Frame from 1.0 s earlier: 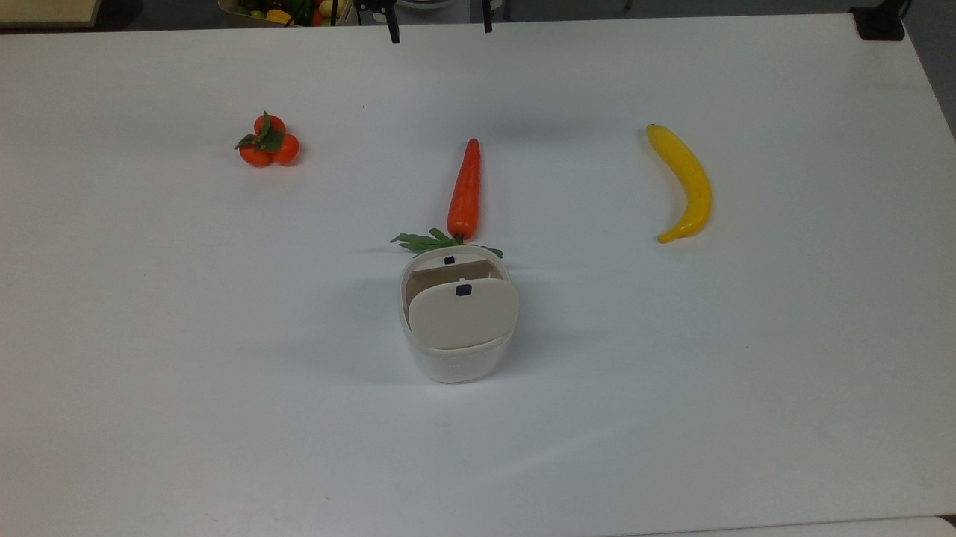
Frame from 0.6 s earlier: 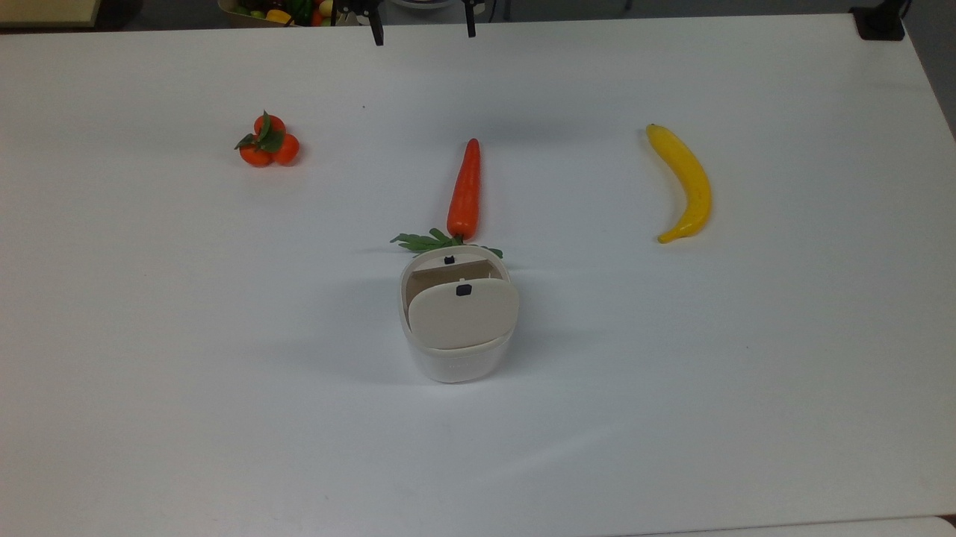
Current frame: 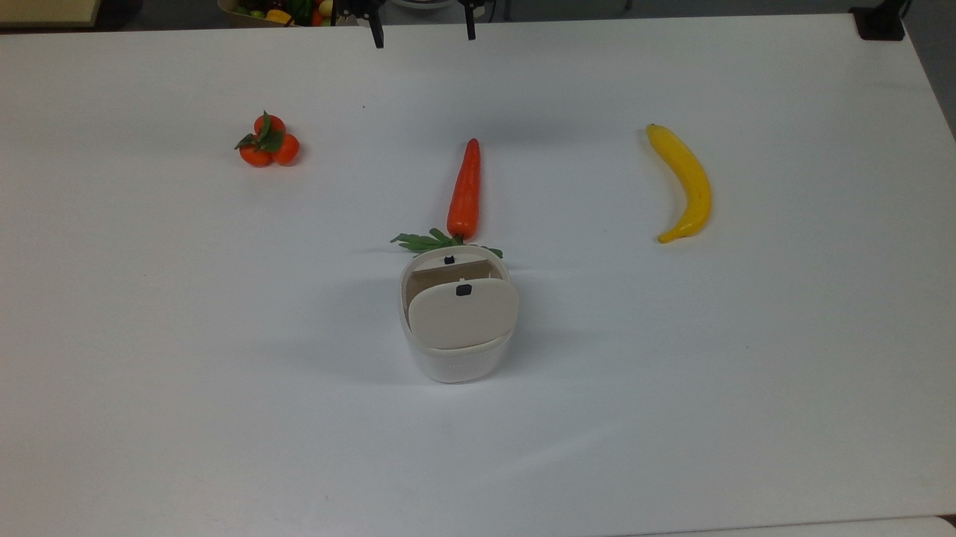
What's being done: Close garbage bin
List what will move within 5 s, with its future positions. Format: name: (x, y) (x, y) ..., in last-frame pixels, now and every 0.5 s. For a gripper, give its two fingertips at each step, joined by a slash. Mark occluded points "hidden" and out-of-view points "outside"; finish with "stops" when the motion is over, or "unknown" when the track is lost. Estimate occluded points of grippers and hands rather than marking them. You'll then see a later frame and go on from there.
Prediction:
gripper: (386, 45)/(468, 37) (386, 50)/(468, 43) (396, 76)/(456, 71) (425, 100)/(426, 100) (425, 126)/(426, 126) (428, 217)/(429, 217) (460, 272)/(461, 272) (466, 313)/(467, 313) (459, 322)/(460, 322) (454, 311)/(455, 311) (449, 290)/(450, 290)

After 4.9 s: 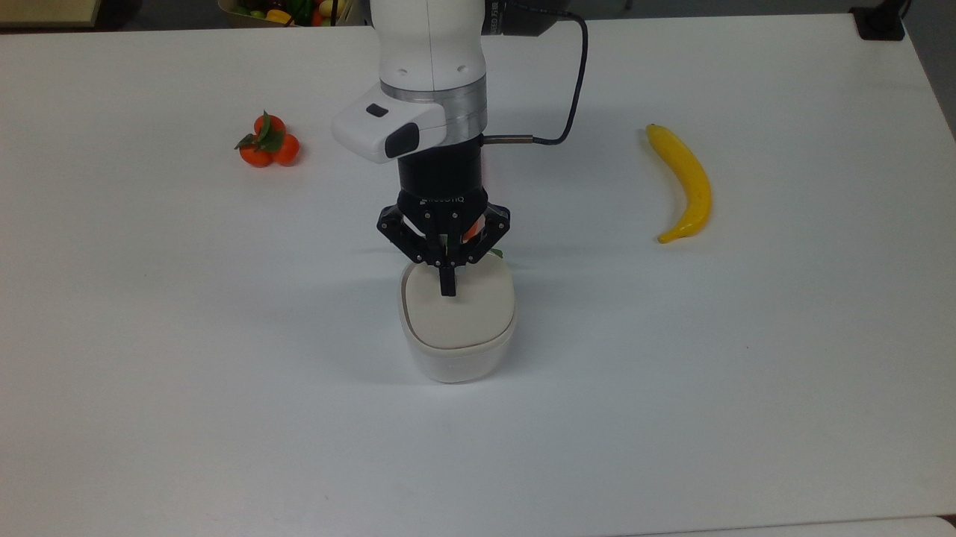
gripper: (449, 293)/(450, 293) (449, 282)/(450, 282) (456, 273)/(456, 273) (464, 273)/(465, 273) (464, 275)/(465, 275) (464, 275)/(465, 275) (450, 245)/(450, 245) (433, 133)/(433, 133) (425, 12)/(426, 11) (420, 0)/outside (417, 27)/(443, 24)

